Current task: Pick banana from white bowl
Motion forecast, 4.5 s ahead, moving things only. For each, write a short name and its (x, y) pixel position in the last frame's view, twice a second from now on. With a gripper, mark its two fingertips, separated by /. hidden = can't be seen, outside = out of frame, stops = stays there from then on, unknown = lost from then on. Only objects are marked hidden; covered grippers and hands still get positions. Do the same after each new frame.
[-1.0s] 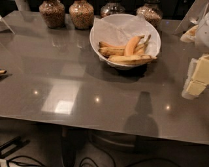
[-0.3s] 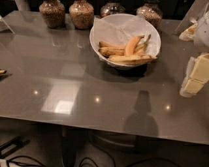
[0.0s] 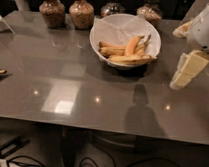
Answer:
robot gripper: (173, 34)/(173, 87) (156, 22)/(152, 71) (151, 19)/(145, 66) (151, 23)/(144, 69) (147, 30)/(138, 72) (141, 39)/(135, 70) (138, 45)/(134, 70) (136, 51)/(134, 67) (136, 53)/(134, 66) (136, 52)/(134, 65)

